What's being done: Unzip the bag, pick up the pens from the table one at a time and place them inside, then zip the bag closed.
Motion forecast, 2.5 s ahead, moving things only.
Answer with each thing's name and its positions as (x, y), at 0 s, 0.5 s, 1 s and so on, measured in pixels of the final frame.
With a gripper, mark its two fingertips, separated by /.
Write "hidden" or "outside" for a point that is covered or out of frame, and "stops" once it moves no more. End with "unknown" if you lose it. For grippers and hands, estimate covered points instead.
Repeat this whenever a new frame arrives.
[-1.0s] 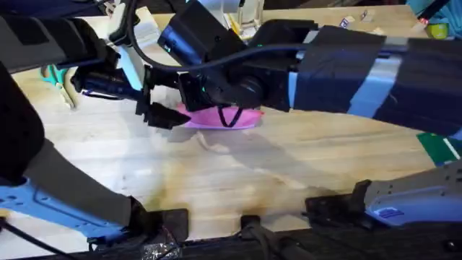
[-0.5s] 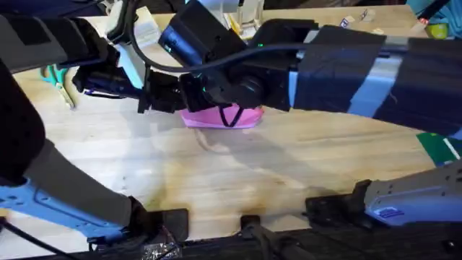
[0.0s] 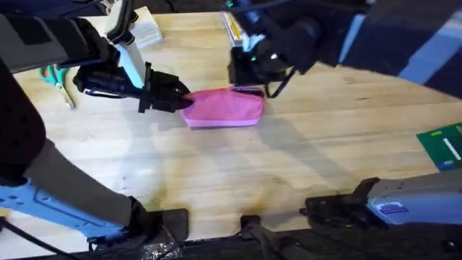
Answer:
robot's left gripper: (194, 97)/(194, 97) (194, 98)/(194, 98) (196, 97)/(196, 98) (194, 98)/(194, 98) (192, 84)/(194, 111) (189, 78)/(191, 106)
robot's right gripper: (245, 78)/(245, 78) (279, 86)/(279, 86) (285, 97)/(285, 97) (278, 91)/(308, 92) (292, 80)/(334, 79) (301, 78)/(344, 71)

